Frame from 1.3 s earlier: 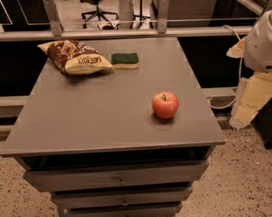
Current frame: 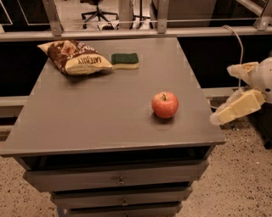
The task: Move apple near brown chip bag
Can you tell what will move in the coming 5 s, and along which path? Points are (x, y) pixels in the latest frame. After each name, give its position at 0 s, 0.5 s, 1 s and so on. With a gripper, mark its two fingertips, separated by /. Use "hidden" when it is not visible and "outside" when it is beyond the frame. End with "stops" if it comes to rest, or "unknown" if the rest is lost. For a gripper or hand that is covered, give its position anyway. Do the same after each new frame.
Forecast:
red apple: (165, 105) (165, 105) (165, 105) (165, 105) (165, 105) (165, 105) (165, 105) (165, 105) (163, 105) (159, 99) (151, 84)
robot gripper: (228, 69)/(212, 120) (218, 71)/(206, 123) (208, 74)/(200, 125) (198, 76)/(193, 127) (187, 78)/(183, 126) (180, 80)/(175, 126) (175, 83)/(171, 128) (166, 87)/(162, 126) (158, 90)/(154, 121) (152, 87)/(147, 110) (146, 72)/(138, 92)

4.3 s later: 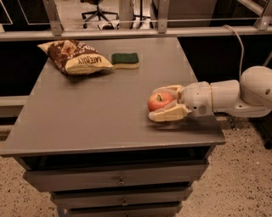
red apple: (161, 104) (154, 89) (145, 78) (130, 75) (120, 74) (115, 73) stops
robot gripper: (153, 92)/(150, 116) (148, 77)/(141, 98) (141, 67)/(132, 86) (126, 65)/(117, 81) (117, 64)/(107, 79) (112, 64)/(101, 77) (111, 64)/(100, 77) (111, 63)/(99, 77) (116, 60)/(96, 82) (124, 58)/(97, 88) (133, 59)/(109, 92)

